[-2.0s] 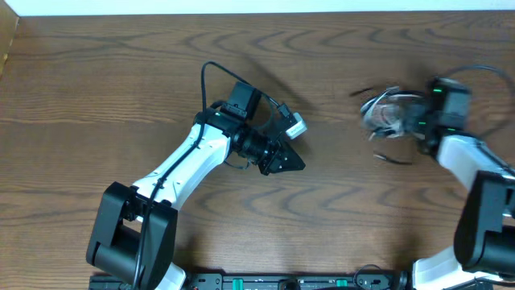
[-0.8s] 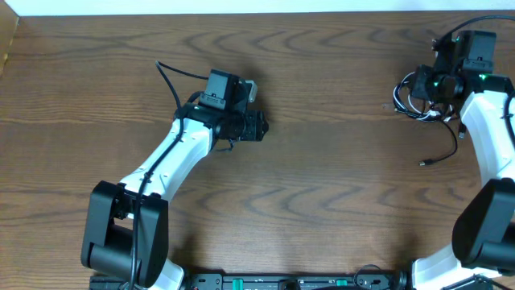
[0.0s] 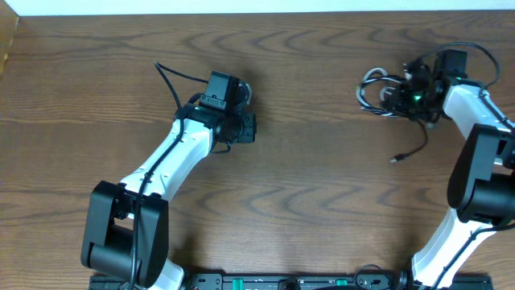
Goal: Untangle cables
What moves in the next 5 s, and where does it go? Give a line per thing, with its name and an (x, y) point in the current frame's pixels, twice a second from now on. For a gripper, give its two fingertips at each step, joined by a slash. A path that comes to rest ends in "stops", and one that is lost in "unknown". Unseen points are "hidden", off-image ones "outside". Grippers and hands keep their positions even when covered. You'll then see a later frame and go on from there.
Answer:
black cable: (396, 106) (339, 114) (300, 129) (294, 134) (294, 134) (290, 133) (301, 139) (305, 142) (302, 146) (300, 148) (298, 148)
white cable: (380, 94) (316, 104) (278, 121) (273, 126) (273, 126) (276, 128) (286, 135) (290, 137) (288, 141) (286, 143) (283, 144)
robot's left gripper: (248, 129)/(255, 129) (246, 118)/(258, 118) (244, 119)/(260, 119) (241, 129)/(259, 128) (252, 131)/(254, 131) (250, 126)/(251, 126) (262, 130)/(263, 130) (270, 134)/(271, 134) stops
robot's right gripper: (381, 103)/(381, 103) (320, 112)/(320, 112) (280, 134)/(280, 134) (280, 137)/(280, 137) (279, 138)/(279, 138) (300, 137)/(300, 137) (322, 137)/(330, 136) (319, 135)/(331, 134) (312, 143)/(325, 140) (311, 148)/(323, 145) (304, 145)/(316, 141)

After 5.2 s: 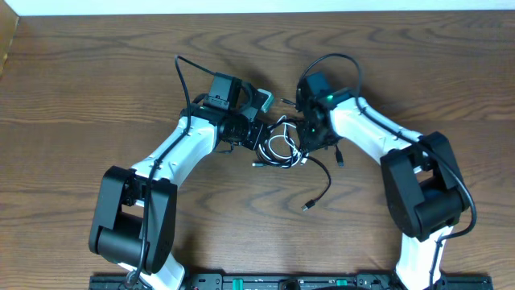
black cable: (297, 148) (299, 147) (300, 147) (300, 147) (302, 141) (305, 136) (307, 132) (310, 135) stops
white cable: (282, 145) (282, 145) (284, 143) (284, 143) (287, 139) (290, 135) (294, 132) (298, 138) stops
robot's left gripper: (270, 134)/(271, 135) (269, 135)/(271, 135) (270, 135)/(271, 135) (270, 135)/(271, 135) (272, 136)/(273, 136) (274, 137)/(275, 137) (275, 136)/(276, 137) (281, 140)/(282, 140) stops
robot's right gripper: (307, 144)/(320, 139) (320, 124)/(336, 118) (327, 121)/(347, 116) (323, 121)/(342, 117) (329, 114)/(329, 114) (323, 113)/(323, 113) (309, 114)/(325, 110) (290, 116)/(294, 117) (287, 119)/(293, 120) stops

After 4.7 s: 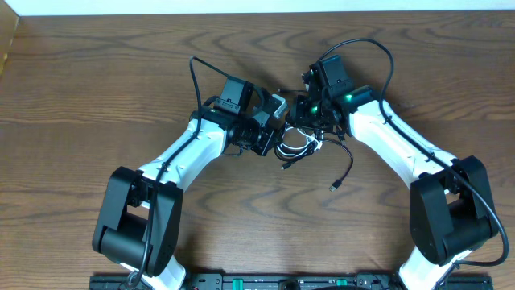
black cable: (311, 135) (309, 136) (304, 138) (300, 139) (308, 138) (313, 134) (309, 132) stops
white cable: (299, 139) (297, 141) (291, 137) (287, 134) (294, 136) (297, 136) (294, 138) stops
robot's left gripper: (282, 140)/(283, 141) (281, 140)/(282, 141) (268, 133)/(270, 134) (251, 128)/(256, 129) (257, 129)/(272, 135) (273, 130)/(285, 140) (274, 126)/(286, 136) (273, 126)/(284, 135) (286, 135)/(292, 140) (283, 136)/(284, 137) (279, 137)/(284, 141)
robot's right gripper: (287, 118)/(294, 119) (287, 121)/(287, 121) (295, 122)/(295, 122) (297, 121)/(297, 121) (295, 120)/(295, 120) (291, 120)/(291, 120) (285, 124)/(285, 124) (290, 124)/(290, 124) (291, 125)/(291, 125) (307, 123)/(307, 123) (304, 123)/(307, 123)

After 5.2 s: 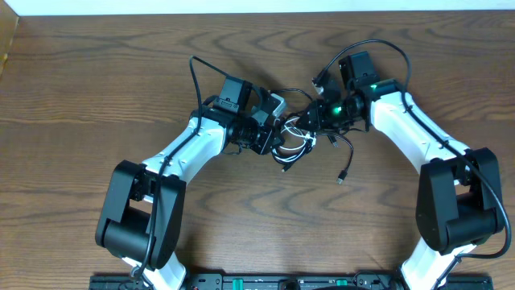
black cable: (307, 135) (305, 135) (303, 134) (300, 134) (302, 134) (304, 135) (304, 135) (303, 132) (296, 132) stops
white cable: (293, 140) (292, 140) (290, 140) (289, 139) (291, 139) (293, 140) (293, 140) (291, 139) (284, 139) stops
robot's left gripper: (278, 137)/(285, 142) (269, 137)/(280, 145) (260, 139)/(273, 145) (253, 141)/(266, 142) (258, 143)/(269, 143) (263, 143)/(272, 142) (263, 143)/(272, 142) (263, 143)/(272, 142) (244, 134)/(254, 133) (231, 140)/(243, 138) (227, 140)/(239, 138)
robot's right gripper: (297, 125)/(304, 125) (290, 126)/(298, 126) (289, 125)/(298, 125) (291, 125)/(300, 125) (291, 125)/(301, 125) (285, 126)/(292, 127) (269, 125)/(274, 126) (272, 125)/(272, 125) (276, 122)/(276, 122) (264, 129)/(269, 130) (259, 133)/(259, 133)

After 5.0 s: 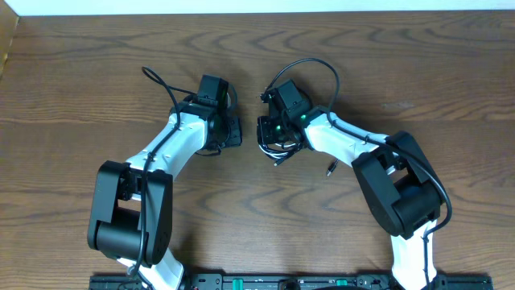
black cable: (294, 132) (300, 118) (295, 123) (292, 125) (291, 125) (296, 134) (302, 145) (305, 152) (305, 153) (305, 154) (305, 158)
white cable: (282, 139) (283, 120) (278, 130) (277, 131) (277, 131) (282, 139) (288, 149) (291, 155) stops
robot's left gripper: (227, 140)/(239, 138) (256, 135)/(268, 134) (260, 127)/(272, 128) (261, 127)/(268, 127) (263, 126)/(265, 127) (269, 148)/(269, 149) (274, 153)/(275, 154) stops
robot's right gripper: (259, 133)/(259, 133) (271, 111)/(271, 111) (269, 119)/(269, 119) (275, 124)/(275, 124) (275, 123)/(280, 124) (287, 120)/(297, 123) (290, 124)/(297, 127) (300, 127)/(309, 130) (308, 127)/(320, 131) (304, 135)/(304, 135) (297, 135)/(302, 136)

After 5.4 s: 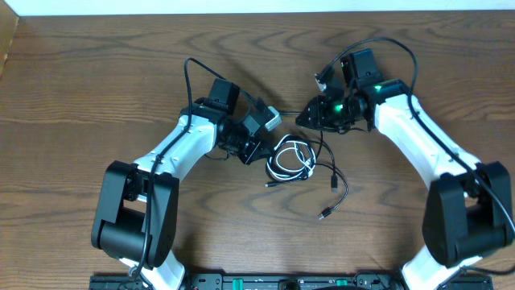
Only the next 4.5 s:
black cable: (305, 160) (304, 160) (304, 160) (286, 149) (268, 138) (249, 127) stops
white cable: (291, 159) (290, 159) (290, 159) (274, 147) (259, 135) (243, 123) stops
robot's left gripper: (274, 152)/(275, 152) (276, 147)/(277, 147) (276, 147)/(277, 147) (275, 146)/(275, 147) (248, 119)/(249, 119) (211, 110)/(212, 109) (198, 118)/(223, 109) (212, 130)/(221, 126) (239, 135)/(254, 131) (249, 133)/(250, 133)
robot's right gripper: (296, 121)/(304, 123) (278, 135)/(288, 137) (275, 137)/(284, 140) (292, 136)/(292, 136) (311, 127)/(311, 127) (321, 126)/(321, 126) (303, 126)/(312, 126) (288, 129)/(292, 128) (298, 125)/(305, 125) (293, 125)/(304, 125)

